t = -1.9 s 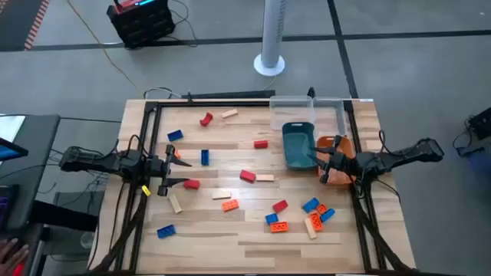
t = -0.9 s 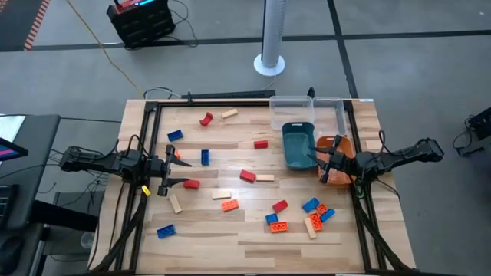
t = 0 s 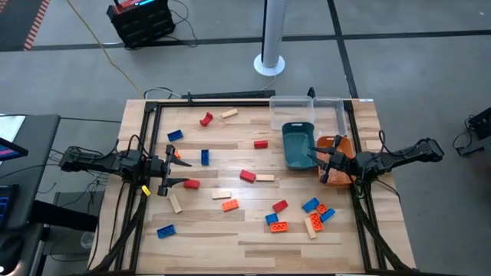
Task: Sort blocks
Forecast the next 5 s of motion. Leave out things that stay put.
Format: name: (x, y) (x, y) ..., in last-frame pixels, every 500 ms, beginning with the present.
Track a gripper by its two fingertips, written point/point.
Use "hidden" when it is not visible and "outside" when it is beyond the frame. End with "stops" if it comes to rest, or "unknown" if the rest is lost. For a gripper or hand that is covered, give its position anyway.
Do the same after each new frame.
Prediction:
red rectangular block: (248, 176) (248, 176) (248, 176) (248, 176) (248, 176) (248, 176) (248, 176) (248, 176) (248, 176) (247, 176) (254, 147)
robot's left gripper: (192, 167)/(190, 180) (192, 167)/(190, 179) (191, 166)/(189, 177) (188, 161)/(185, 172) (189, 161)/(185, 170) (187, 161)/(183, 174) (180, 136)/(182, 148) (190, 130)/(194, 141) (192, 135)/(195, 146) (192, 140)/(195, 150) (194, 141)/(198, 151)
robot's right gripper: (306, 155)/(309, 148) (306, 155)/(309, 148) (307, 155)/(309, 148) (307, 154)/(309, 148) (306, 160)/(307, 155) (287, 174)/(288, 167) (254, 176)/(255, 163) (246, 184)/(248, 172) (245, 184)/(248, 172) (247, 180)/(247, 176) (252, 156)/(252, 149)

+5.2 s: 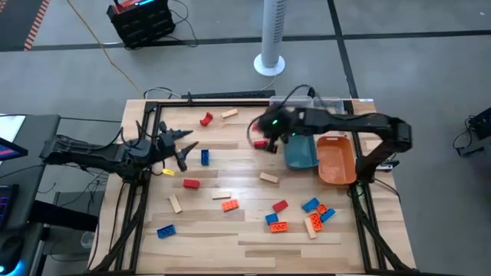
red rectangular block: (259, 127) (288, 104) hidden hidden hidden hidden (288, 119) (288, 119) hidden hidden hidden
red rectangular block: (261, 144) (261, 144) hidden hidden hidden hidden hidden (281, 121) hidden hidden hidden
robot's left gripper: (194, 130)/(199, 140) (204, 117)/(208, 127) (207, 120)/(210, 130) (209, 126)/(211, 136) (204, 128)/(206, 139) (203, 128)/(205, 139) (203, 130)/(205, 140) (202, 129)/(205, 140) (200, 126)/(204, 136) (199, 120)/(204, 128) (202, 118)/(209, 124)
robot's right gripper: (261, 130)/(263, 124) (286, 110)/(290, 106) (268, 118)/(273, 108) (255, 144)/(256, 133) (261, 149)/(262, 139) (263, 146)/(263, 143) (276, 109)/(278, 106) (278, 114)/(285, 105) (249, 127)/(253, 115) (243, 142)/(246, 129) (244, 148)/(246, 135)

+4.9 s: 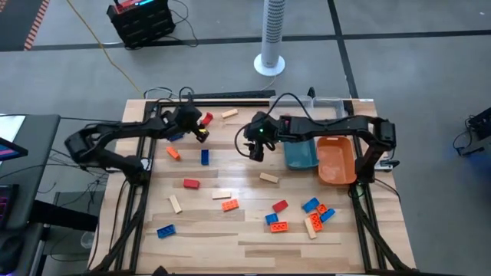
red arch block: (206, 120) (206, 120) (207, 119) (216, 125) (231, 136) (234, 141) (238, 140) (257, 129) (275, 118) stops
robot's left gripper: (200, 119)/(206, 125) (199, 118)/(209, 126) (203, 120)/(210, 126) (215, 128)/(217, 132) (232, 138)/(232, 142) (235, 143)/(235, 148) (236, 143)/(236, 148) (234, 137)/(234, 149) (214, 130)/(218, 144) (213, 141)/(216, 156) (222, 147)/(223, 164)
robot's right gripper: (244, 146)/(246, 133) (243, 153)/(245, 140) (243, 152)/(245, 139) (246, 148)/(246, 135) (242, 146)/(238, 134) (239, 146)/(234, 135) (240, 142)/(238, 137) (250, 143)/(247, 138) (282, 116)/(283, 110) (288, 118)/(293, 109) (265, 154)/(269, 142)

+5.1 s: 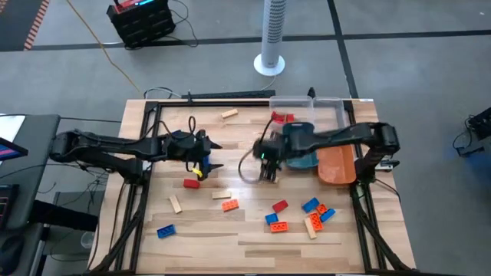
plain wooden block: (269, 178) hidden hidden hidden hidden hidden hidden hidden hidden hidden (300, 147)
robot's left gripper: (223, 149)/(224, 166) (223, 153)/(224, 170) (224, 153)/(224, 170) (224, 153)/(224, 170) (223, 153)/(224, 170) (223, 148)/(226, 164) (219, 136)/(224, 152) (212, 137)/(218, 152) (224, 121)/(228, 131) (225, 110)/(230, 119) (226, 110)/(230, 120)
robot's right gripper: (262, 165)/(265, 153) (254, 181)/(258, 170) (258, 182)/(263, 171) (259, 184)/(264, 174) (261, 184)/(262, 181) (269, 159)/(270, 155) (287, 147)/(290, 143) (280, 146)/(286, 137) (260, 157)/(263, 147) (257, 164)/(259, 154) (256, 165)/(258, 154)

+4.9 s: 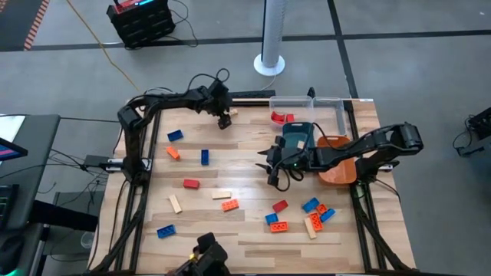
plain wooden block: (229, 113) hidden hidden hidden hidden (255, 156) (256, 157) (267, 155) hidden hidden (302, 156)
robot's left gripper: (226, 109)/(230, 119) (225, 113)/(229, 121) (226, 118)/(228, 122) (236, 134)/(237, 138) (248, 150)/(247, 153) (250, 157)/(249, 160) (252, 157)/(250, 162) (243, 147)/(242, 157) (238, 133)/(238, 146) (223, 140)/(225, 153) (223, 153)/(223, 167)
robot's right gripper: (256, 164)/(258, 154) (256, 164)/(258, 154) (256, 164)/(258, 155) (260, 155)/(261, 144) (260, 159)/(258, 149) (258, 158)/(256, 149) (257, 158)/(257, 157) (274, 154)/(273, 152) (304, 149)/(304, 147) (307, 155)/(310, 147) (300, 177)/(303, 167)

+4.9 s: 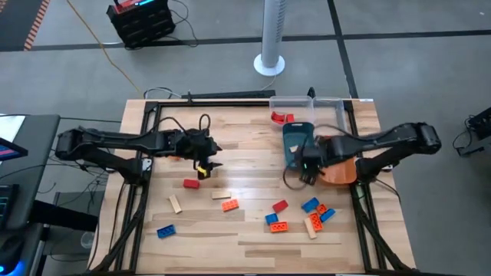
red rectangular block: (280, 206) (280, 206) hidden hidden hidden (288, 118) (294, 119) hidden hidden (300, 120) (300, 120)
red rectangular block: (192, 184) (192, 184) (192, 184) (192, 184) (192, 184) (192, 184) (192, 184) (192, 184) (192, 184) hidden (233, 169)
robot's left gripper: (222, 151)/(223, 165) (225, 155)/(225, 169) (224, 155)/(224, 169) (222, 156)/(222, 170) (224, 156)/(224, 170) (231, 158)/(230, 172) (219, 159)/(219, 173) (196, 169)/(196, 182) (192, 177)/(190, 190) (196, 177)/(196, 183) (228, 169)/(227, 175)
robot's right gripper: (303, 169)/(307, 160) (277, 205)/(278, 194) (277, 216)/(276, 204) (278, 216)/(276, 206) (275, 193)/(275, 189) (286, 120)/(288, 117) (291, 112)/(296, 107) (282, 116)/(288, 107) (271, 139)/(276, 129) (268, 149)/(274, 139) (249, 170)/(251, 158)

